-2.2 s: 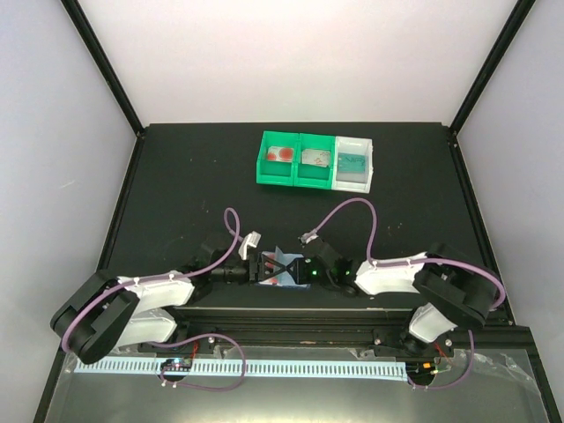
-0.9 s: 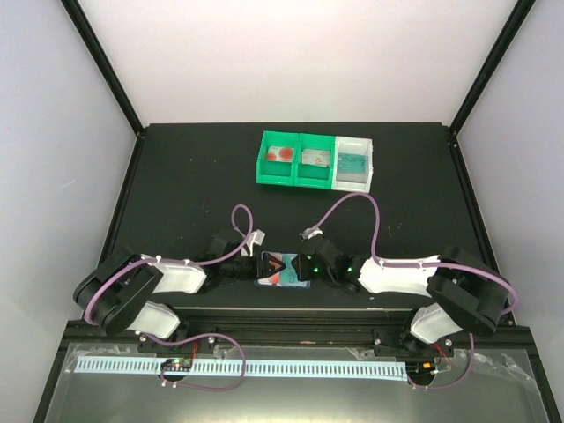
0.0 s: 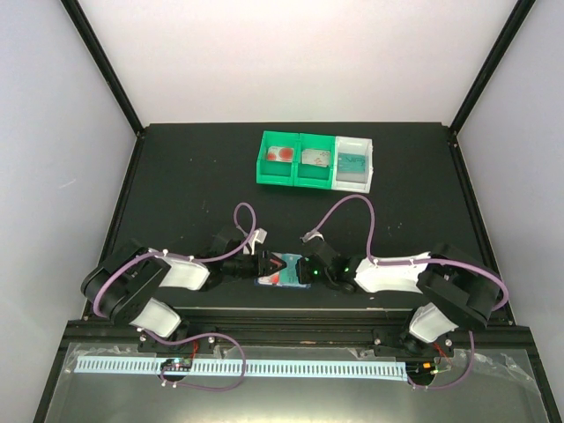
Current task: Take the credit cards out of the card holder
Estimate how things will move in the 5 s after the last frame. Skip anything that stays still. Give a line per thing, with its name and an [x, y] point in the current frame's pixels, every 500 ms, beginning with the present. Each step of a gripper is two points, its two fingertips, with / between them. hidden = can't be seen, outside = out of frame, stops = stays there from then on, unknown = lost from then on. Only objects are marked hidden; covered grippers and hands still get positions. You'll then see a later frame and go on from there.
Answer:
teal VIP card: [288, 269] [288, 269] [286, 268] [277, 264] [265, 252] [261, 245] [262, 247] [264, 255] [267, 278] [269, 286] [270, 268]
left gripper: [287, 263]/[287, 266] [284, 264]/[284, 267] [280, 265]/[280, 267] [271, 263]/[271, 265] [259, 252]/[259, 254] [254, 247]/[254, 249] [254, 249]/[254, 251] [254, 255]/[254, 257] [257, 270]/[257, 273] [259, 277]/[259, 280] [257, 263]/[257, 265]
right gripper: [296, 266]/[296, 269] [296, 266]/[296, 269] [296, 266]/[296, 269] [296, 266]/[296, 269] [291, 267]/[291, 269] [272, 258]/[272, 261] [264, 256]/[264, 259] [267, 264]/[267, 267] [273, 285]/[274, 287] [276, 291]/[277, 294] [275, 278]/[275, 281]

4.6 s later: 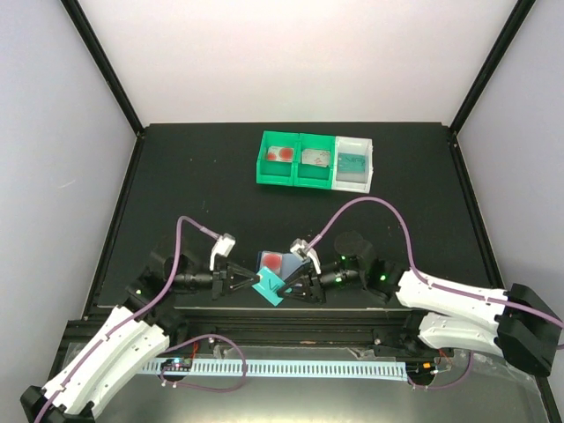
teal VIP card: [270, 286] [271, 261] [263, 243] [265, 243] [276, 232] [308, 200] [341, 170] [358, 158] [356, 155] [351, 156] [350, 158]
left gripper: [260, 278]/[260, 280] [256, 257]/[256, 259] [249, 242]/[249, 244] [250, 243]/[250, 245] [251, 246]/[252, 248] [253, 251]/[254, 253] [255, 253]/[255, 256] stops
right gripper: [277, 292]/[278, 294] [274, 272]/[274, 276] [268, 261]/[268, 265] [274, 258]/[274, 261] [286, 247]/[286, 249] [315, 214]/[315, 217] [346, 180]/[345, 183] [361, 165]/[361, 168] [357, 159]/[357, 161] [353, 157]/[353, 160] [352, 156]/[352, 159]

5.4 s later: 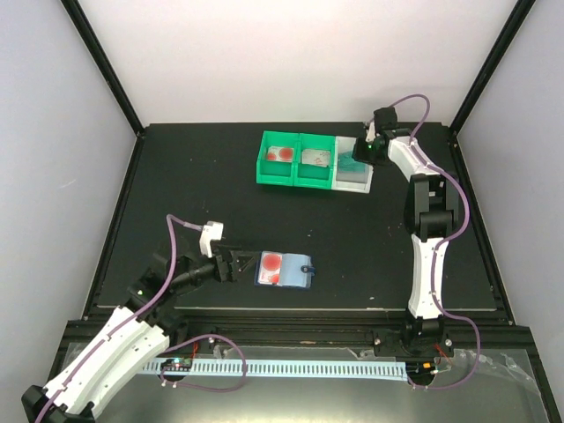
left gripper: [257, 253]/[257, 256] [261, 254]/[261, 257] [265, 256]/[265, 258] [268, 257]/[268, 260] [268, 265]/[268, 268] [267, 273]/[267, 276] [266, 273]/[266, 275] [267, 267]/[267, 269] stops
right gripper: [354, 152]/[352, 159] [342, 174]/[341, 180] [328, 198]/[328, 203] [315, 222]/[315, 226] [298, 241]/[298, 244] [280, 259]/[280, 262] stops

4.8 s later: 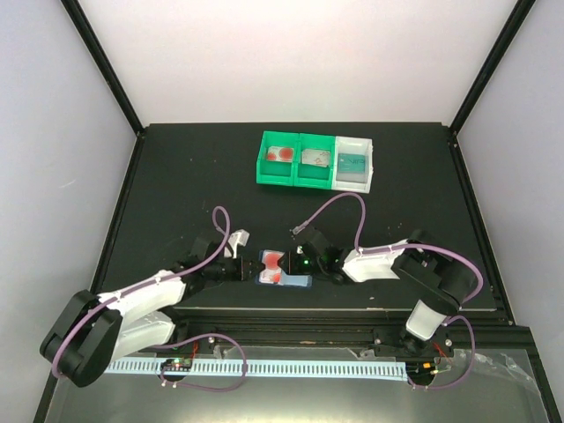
white card with red circles: [271, 267] [271, 268] [271, 266] [272, 266] [277, 268] [279, 269] [279, 270] [283, 268] [284, 268] [285, 267] [296, 261]
right gripper: [278, 261]/[278, 263] [277, 261]/[277, 263] [278, 263]/[278, 265] [280, 263]/[280, 265] [284, 265]/[284, 267] [287, 266]/[287, 268] [286, 266]/[286, 269] [290, 265]/[290, 268] [288, 265]/[288, 268] [290, 264]/[290, 267] [299, 260]/[299, 262]

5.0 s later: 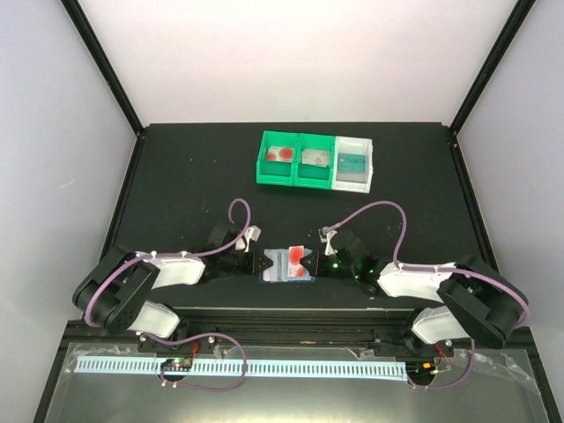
white card with red circles: [296, 261] [289, 256] [279, 249] [280, 252] [279, 265] [279, 278] [277, 279] [278, 272] [285, 238] [292, 198] [283, 168]
left gripper: [273, 262]/[273, 264] [275, 252]/[275, 255] [274, 256]/[273, 258] [273, 259]/[273, 261] [271, 271]/[271, 273] [268, 282]/[268, 285] [267, 284]/[267, 287] [266, 283]/[266, 287] [267, 277]/[266, 281] [268, 267]/[268, 270] [268, 268]/[268, 271]
right gripper: [300, 260]/[300, 263] [294, 256]/[294, 258] [285, 249]/[285, 250] [286, 251]/[286, 254] [287, 257]/[287, 260] [288, 262]/[289, 266] [281, 262]/[282, 266] [280, 256]/[280, 259] [289, 225]/[290, 228] [297, 188]/[297, 191] [289, 162]/[289, 165]

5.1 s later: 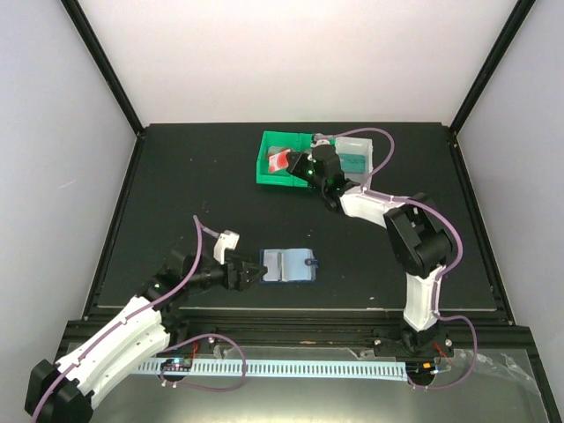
left gripper: [268, 269]/[268, 271] [268, 271]/[268, 274] [267, 273]/[267, 276] [267, 273]/[267, 275] [267, 270]/[267, 273] [266, 268]/[266, 270] [267, 257]/[267, 260] [272, 252]/[272, 255] [276, 250]/[276, 253] [276, 255]/[276, 258] [275, 260]/[275, 263]
right gripper: [287, 155]/[287, 158] [281, 151]/[281, 154] [274, 151]/[275, 154] [273, 147]/[275, 151] [277, 141]/[277, 147] [281, 135]/[280, 144] [293, 153]/[293, 162] [305, 198]/[305, 203] [311, 227]/[311, 232] [304, 235]/[305, 239] [297, 243]/[298, 246]

